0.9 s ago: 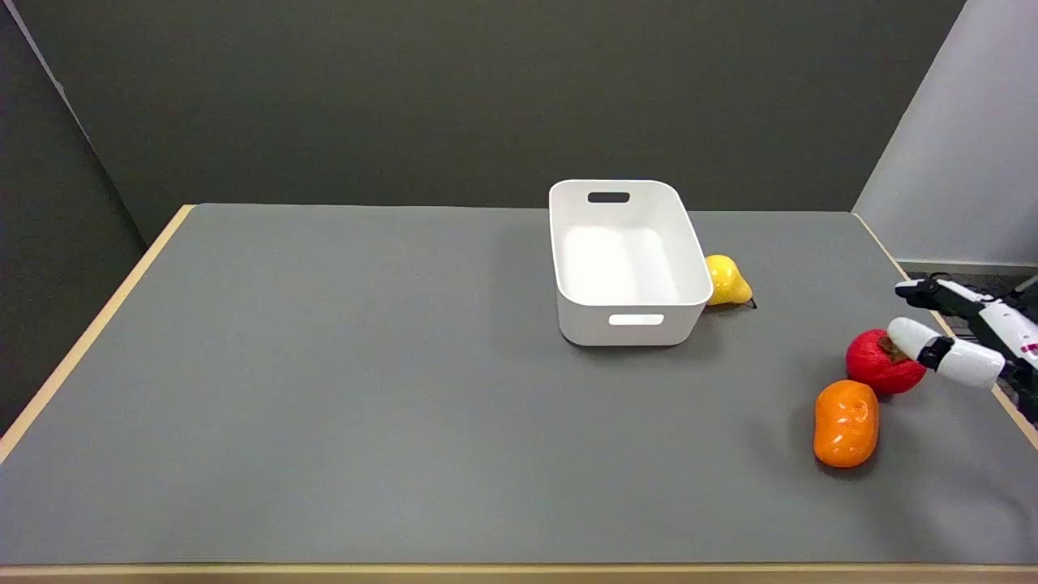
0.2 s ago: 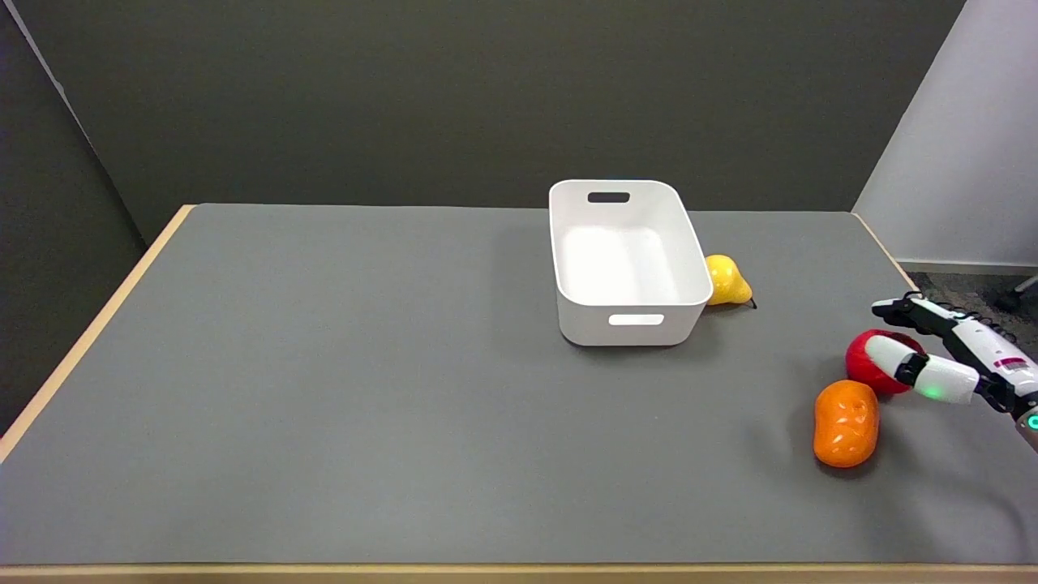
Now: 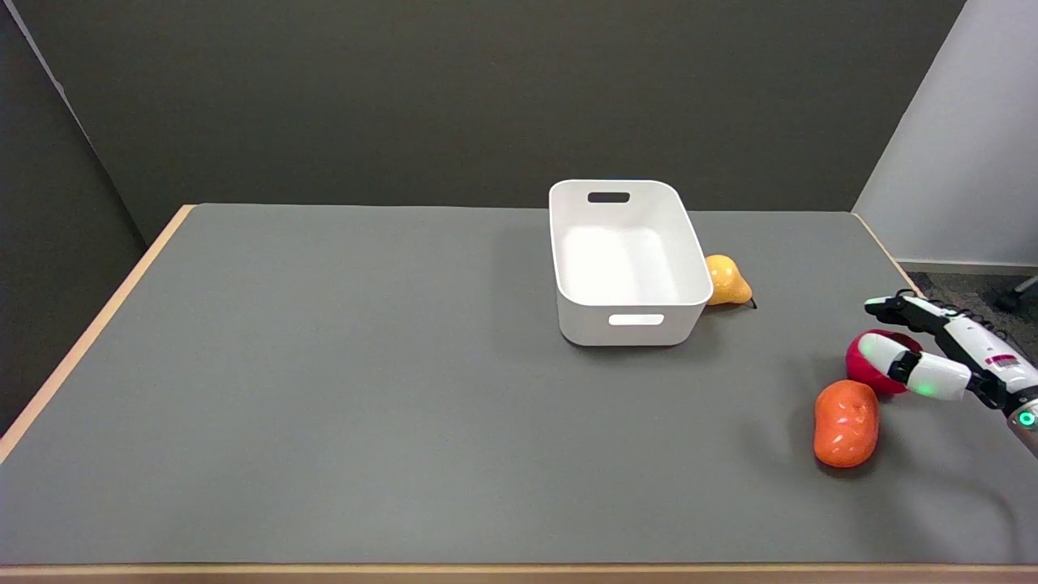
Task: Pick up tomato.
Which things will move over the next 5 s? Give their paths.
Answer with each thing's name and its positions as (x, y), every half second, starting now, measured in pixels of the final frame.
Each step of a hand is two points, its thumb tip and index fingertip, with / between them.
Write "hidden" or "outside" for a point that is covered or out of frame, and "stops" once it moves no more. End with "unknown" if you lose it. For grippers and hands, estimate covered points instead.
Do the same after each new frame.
orange pepper: (847, 423) (847, 423) (847, 423) (846, 424) (842, 425) (843, 427) (843, 427) (843, 427) (844, 426) (842, 426) (825, 431)
robot hand: (861, 341)/(864, 305) (850, 340)/(855, 302) (847, 351)/(853, 308) (850, 358)/(855, 315) (853, 352)/(858, 308) (856, 357)/(861, 309) (866, 372)/(873, 325) (868, 377)/(874, 331) (868, 384)/(870, 331) (864, 393)/(862, 335) (841, 394)/(863, 332)

